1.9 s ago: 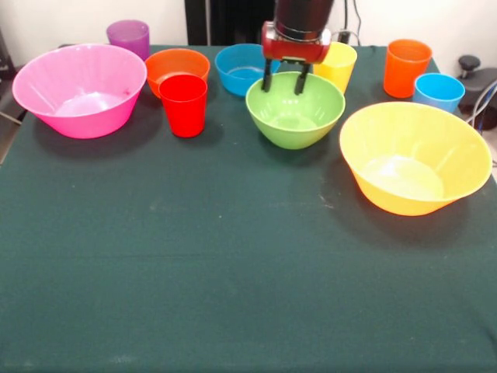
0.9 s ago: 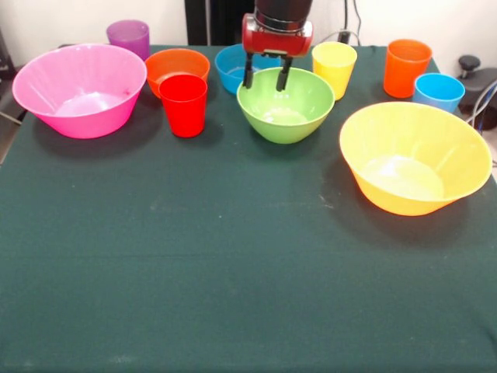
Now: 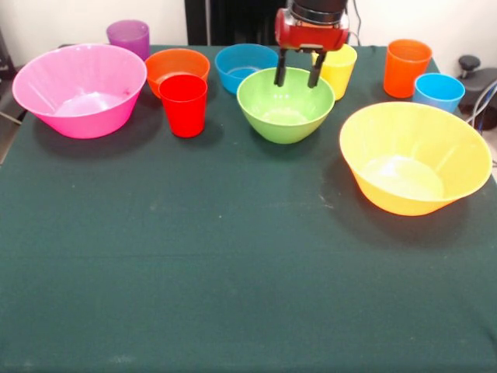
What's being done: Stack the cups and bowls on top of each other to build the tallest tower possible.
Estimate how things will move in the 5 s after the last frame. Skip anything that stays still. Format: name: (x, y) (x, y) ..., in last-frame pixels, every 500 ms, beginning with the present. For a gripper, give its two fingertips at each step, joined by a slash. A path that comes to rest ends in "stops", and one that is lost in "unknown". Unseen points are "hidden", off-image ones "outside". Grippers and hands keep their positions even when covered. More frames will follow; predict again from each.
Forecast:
gripper: (311, 83)/(287, 82) (317, 89)/(292, 88) (331, 100)/(307, 99) (342, 101)/(318, 99) (337, 97)/(313, 95) (340, 89)/(315, 87) (343, 77)/(317, 75) (351, 76)/(325, 74) (362, 75)/(336, 74) (361, 76)/(335, 74) (355, 81)/(330, 79)

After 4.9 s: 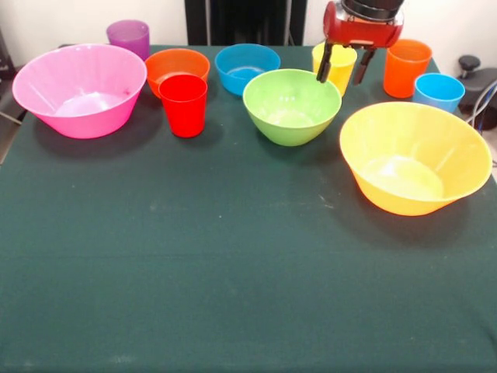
gripper: (357, 80)/(332, 78) (350, 84)/(326, 82) (348, 86)/(323, 84) (346, 86)/(322, 84) (343, 86)/(319, 85) (343, 86)/(318, 85) (343, 86)/(318, 85) (343, 86)/(318, 85) (343, 86)/(318, 85) (343, 86)/(318, 85) (342, 92)/(317, 90)

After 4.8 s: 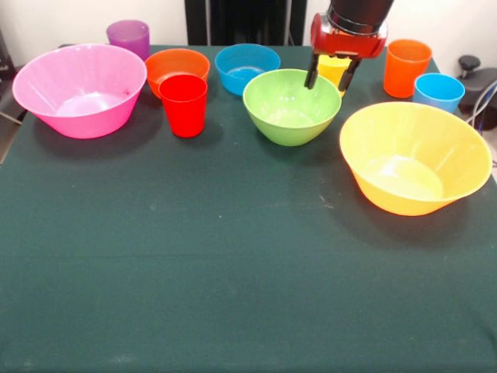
green bowl: (292, 106) (298, 99) (306, 96) (294, 102) (287, 105) stops
gripper: (343, 87)/(318, 85) (345, 105)/(321, 103) (347, 113)/(324, 112) (358, 112)/(334, 110) (360, 106)/(335, 104) (360, 106)/(335, 103) (355, 109)/(330, 107) (347, 111)/(322, 109) stops

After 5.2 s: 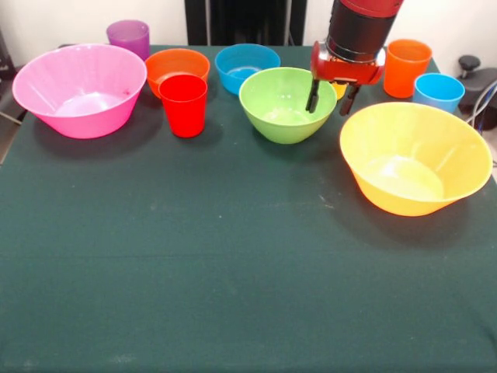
gripper: (344, 112)/(320, 109) (344, 112)/(320, 109) (344, 112)/(320, 109) (345, 114)/(320, 112) (345, 121)/(320, 118) (346, 123)/(321, 121) (333, 122)/(333, 121) (333, 121)/(333, 121) (332, 121)/(332, 121) (330, 115)/(330, 115) (331, 105)/(331, 105)

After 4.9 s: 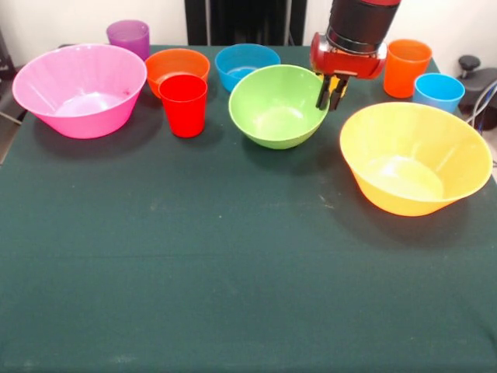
green bowl: (279, 106) (280, 104) (280, 101) (278, 99) (277, 101) (277, 113) (276, 129) (275, 145) (276, 154) (272, 157) (268, 158)
gripper: (331, 108)/(331, 108) (331, 100)/(331, 100) (331, 93)/(331, 93) (326, 89)/(326, 89) (327, 90)/(327, 90) (330, 106)/(330, 106) (330, 123)/(330, 123) (328, 137)/(328, 137) (330, 157)/(330, 157) (327, 162)/(327, 162) (322, 163)/(322, 163)

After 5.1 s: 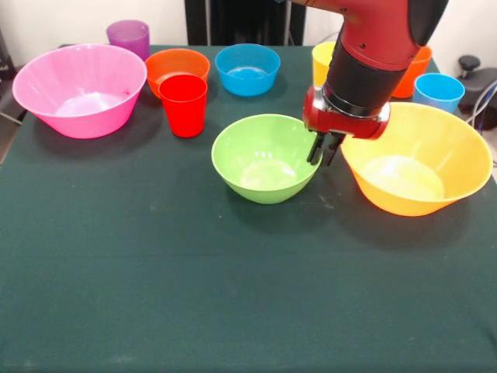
green bowl: (267, 159) (254, 161) (201, 169) (129, 176) (117, 178) (113, 180) (113, 180) (113, 180) (114, 183) (151, 188) (187, 185)
gripper: (322, 163)/(322, 163) (314, 165)/(314, 165) (261, 180)/(261, 180) (182, 189)/(182, 189) (172, 192)/(172, 192) (173, 191)/(173, 191) (175, 192)/(175, 192) (174, 192)/(174, 192) (176, 191)/(176, 191) (204, 188)/(204, 188) (245, 184)/(245, 184)

